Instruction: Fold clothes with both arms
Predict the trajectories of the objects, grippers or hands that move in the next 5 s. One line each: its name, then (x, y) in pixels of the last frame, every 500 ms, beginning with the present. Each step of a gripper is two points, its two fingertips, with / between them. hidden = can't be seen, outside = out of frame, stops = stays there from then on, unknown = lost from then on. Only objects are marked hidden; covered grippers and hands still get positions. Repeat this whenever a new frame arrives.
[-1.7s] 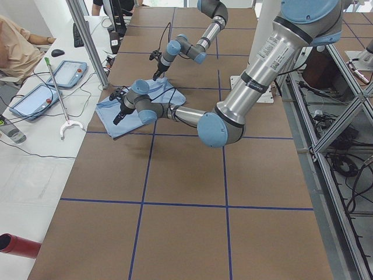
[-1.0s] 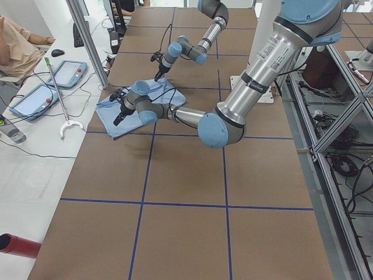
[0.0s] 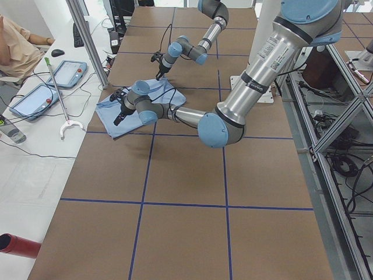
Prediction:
light blue garment: (138, 106) (138, 106) (138, 106) (138, 106) (138, 106) (138, 106) (138, 106) (138, 106) (143, 104) (152, 99) (161, 94)
robot's right gripper: (157, 79)/(157, 79) (157, 77)/(157, 77) (155, 78)/(158, 74) (154, 78)/(158, 73) (155, 79)/(158, 75) (155, 80)/(159, 76) (156, 80)/(158, 77) (157, 78)/(157, 78) (159, 76)/(159, 76) (170, 75)/(170, 75) (190, 74)/(190, 74)

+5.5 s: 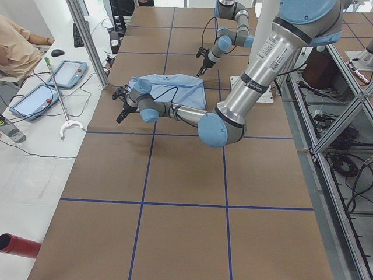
robot's right gripper: (197, 76)/(197, 76) (198, 79)/(198, 71) (201, 82)/(199, 73) (202, 84)/(199, 76) (202, 84)/(199, 78) (201, 84)/(200, 79) (201, 83)/(200, 80) (201, 83)/(199, 80) (198, 79)/(198, 79) (198, 73)/(198, 72) (206, 75)/(206, 74)

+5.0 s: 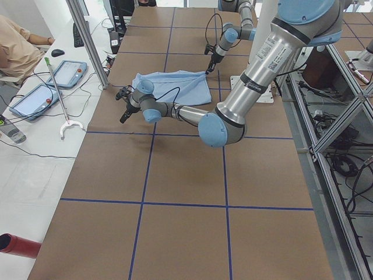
robot's right gripper: (206, 74)/(206, 74) (201, 74)/(202, 69) (197, 74)/(195, 66) (196, 79)/(193, 72) (195, 78)/(192, 71) (194, 77)/(191, 71) (195, 77)/(192, 72) (195, 77)/(194, 74) (193, 74)/(193, 74) (194, 69)/(194, 69) (198, 71)/(197, 70)

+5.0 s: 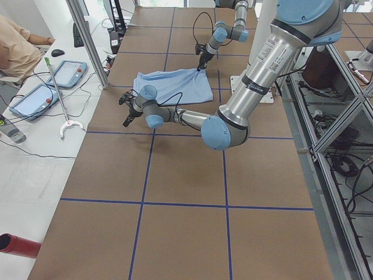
robot's left gripper: (125, 126)/(133, 116) (127, 122)/(135, 112) (143, 107)/(148, 95) (178, 98)/(180, 85) (203, 99)/(201, 87) (207, 100)/(205, 92) (208, 100)/(206, 92) (210, 100)/(208, 93) (209, 97)/(209, 95) stops
robot's right gripper: (198, 71)/(197, 70) (193, 68)/(193, 61) (185, 60)/(187, 56) (184, 57)/(186, 55) (183, 56)/(186, 55) (183, 56)/(185, 55) (182, 57)/(185, 56) (182, 58)/(185, 56) (181, 58)/(184, 57) (182, 64)/(187, 62) (181, 71)/(187, 68)

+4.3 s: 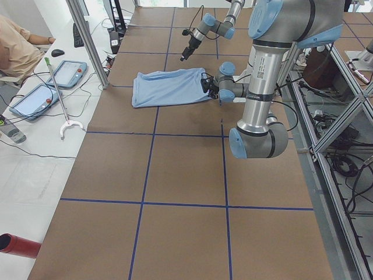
robot's right gripper: (181, 61)/(185, 59) (182, 68)/(187, 66) (182, 71)/(188, 68) (185, 71)/(190, 68) (187, 73)/(192, 69) (188, 73)/(192, 70) (188, 73)/(191, 71) (189, 70)/(190, 70) (191, 70)/(191, 70) (188, 72)/(190, 70) (187, 73)/(191, 70)

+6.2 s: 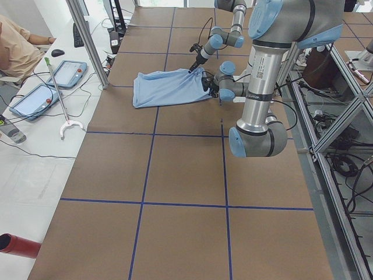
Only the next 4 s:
light blue garment: (173, 87) (173, 87) (173, 87) (175, 87) (180, 85) (184, 84) (182, 86) (178, 89) (175, 92)
robot's left gripper: (210, 95)/(210, 94) (210, 94)/(210, 94) (210, 94)/(210, 94) (210, 93)/(210, 93) (214, 80)/(214, 79) (218, 65)/(218, 65) (192, 71)/(192, 70) (176, 80)/(176, 80) (168, 90)/(168, 90)
robot's right gripper: (189, 73)/(192, 70) (189, 73)/(192, 70) (190, 72)/(191, 71) (190, 70)/(190, 70) (195, 63)/(195, 62) (202, 55)/(202, 55) (190, 58)/(190, 58) (173, 66)/(173, 66) (164, 72)/(164, 72)

